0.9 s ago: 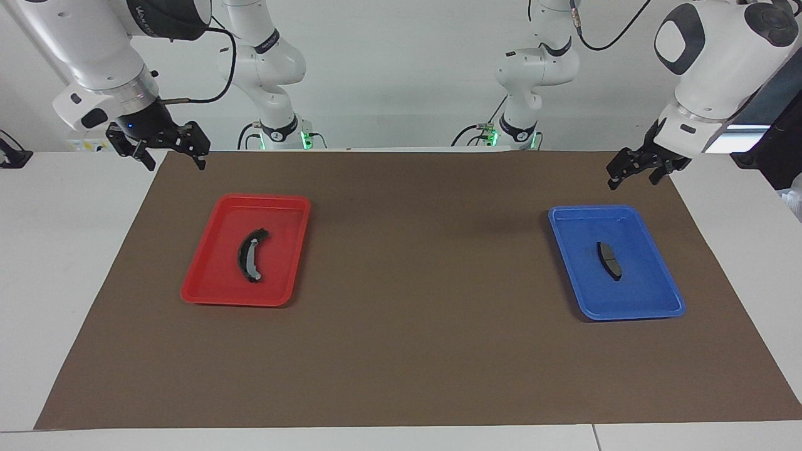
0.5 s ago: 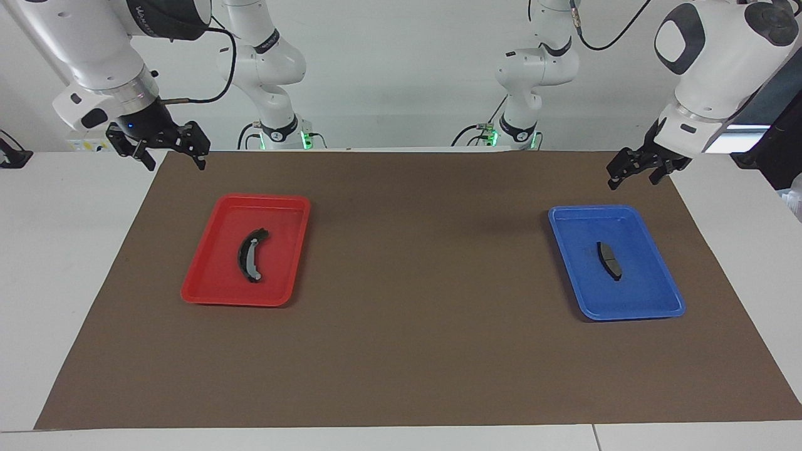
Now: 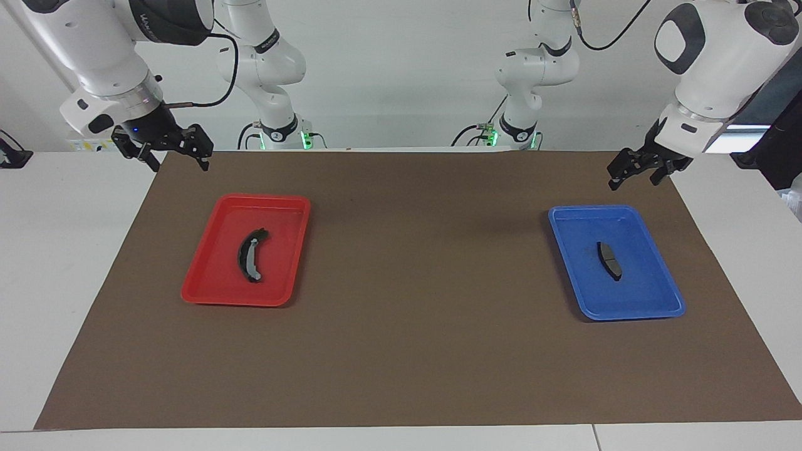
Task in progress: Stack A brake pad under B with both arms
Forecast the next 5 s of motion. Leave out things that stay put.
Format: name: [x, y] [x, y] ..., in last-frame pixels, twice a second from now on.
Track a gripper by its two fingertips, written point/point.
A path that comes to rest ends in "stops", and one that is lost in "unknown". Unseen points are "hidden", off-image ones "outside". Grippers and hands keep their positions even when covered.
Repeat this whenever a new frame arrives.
curved grey and black brake shoe: [252, 256] [252, 256] [252, 256] [252, 256] [252, 256] [251, 255] [242, 249] [223, 227] [221, 224] [222, 224] [231, 225]
small dark brake pad: [609, 261] [609, 261] [609, 261] [609, 261] [609, 261] [609, 261] [602, 262] [564, 263] [475, 262] [448, 264] [446, 264]
robot's left gripper: [616, 186]/[655, 181] [621, 193]/[660, 188] [621, 225]/[659, 222] [615, 259]/[648, 257] [599, 265]/[630, 263] [597, 262]/[623, 260] [606, 262]/[620, 261] [567, 262]/[582, 261] [459, 263]/[472, 261] [439, 265]/[453, 263] [433, 265]/[465, 261]
robot's right gripper: [158, 168]/[204, 168] [178, 198]/[221, 196] [222, 250]/[258, 247] [231, 262]/[265, 259] [234, 259]/[262, 256] [238, 258]/[255, 256] [231, 251]/[247, 249] [208, 220]/[227, 218] stops

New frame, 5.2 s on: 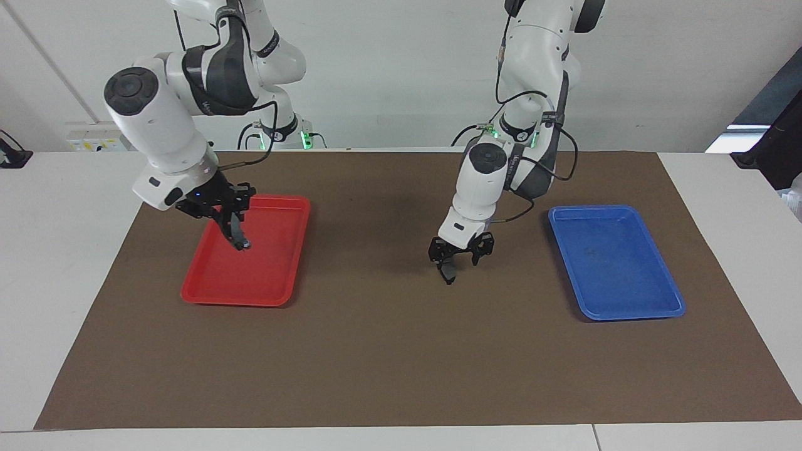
curved grey and black brake shoe: [234, 225] [354, 225] [434, 247] [445, 263] [445, 264] [444, 263] [449, 256] stops
robot's left gripper: [441, 267]/[473, 263] [516, 255]/[551, 251] [600, 223]/[637, 219] [625, 192]/[664, 188] stops
robot's right gripper: [223, 222]/[242, 219] [342, 222]/[359, 219] [426, 244]/[441, 243] [431, 264]/[446, 262] [430, 265]/[446, 264] [428, 264]/[443, 262] [435, 258]/[449, 256] [425, 257]/[458, 252] [328, 239]/[369, 242] [183, 189]/[228, 192] [159, 176]/[204, 178]

